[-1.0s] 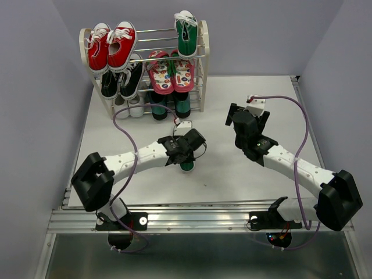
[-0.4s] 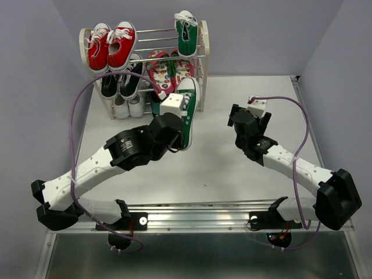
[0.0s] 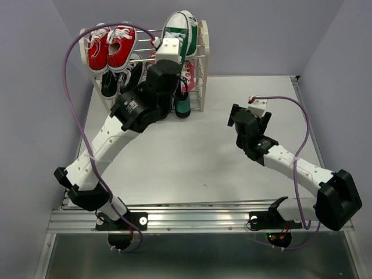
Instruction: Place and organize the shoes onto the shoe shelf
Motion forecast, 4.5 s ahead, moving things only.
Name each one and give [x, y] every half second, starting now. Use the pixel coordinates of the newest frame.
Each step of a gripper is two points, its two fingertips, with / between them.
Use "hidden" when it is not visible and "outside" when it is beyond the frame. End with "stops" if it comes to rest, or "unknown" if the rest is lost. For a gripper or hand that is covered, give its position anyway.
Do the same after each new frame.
green sneaker with white laces: [173, 49] [166, 37] [159, 26] [161, 26] [163, 28] [164, 29] [164, 30] [164, 36] stops
robot's left gripper: [173, 78]/[173, 78] [156, 51]/[156, 51] [158, 41]/[158, 41] [162, 42]/[162, 42] [163, 40]/[163, 40] [165, 43]/[165, 43] [162, 43]/[164, 42] [155, 36]/[167, 35] [149, 45]/[172, 45] [146, 104]/[167, 101]

